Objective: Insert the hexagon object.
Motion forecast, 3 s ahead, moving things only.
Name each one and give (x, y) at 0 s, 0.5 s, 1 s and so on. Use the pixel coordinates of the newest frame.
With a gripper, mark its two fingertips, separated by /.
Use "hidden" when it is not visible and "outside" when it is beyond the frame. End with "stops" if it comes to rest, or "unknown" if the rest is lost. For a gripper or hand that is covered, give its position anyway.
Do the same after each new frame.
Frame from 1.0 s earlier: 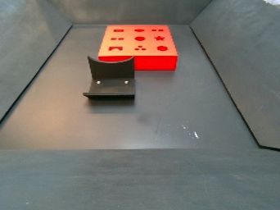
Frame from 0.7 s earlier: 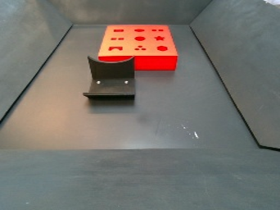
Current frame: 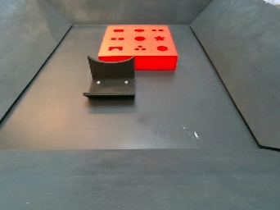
brown hexagonal peg: hidden (160, 2) (160, 11) (161, 17) (163, 24) (162, 30) (164, 34)
robot gripper: outside outside (154, 3)/(166, 0) (155, 11)/(168, 8) (156, 20)/(169, 16) (156, 26)/(169, 22) (158, 30)/(171, 27)

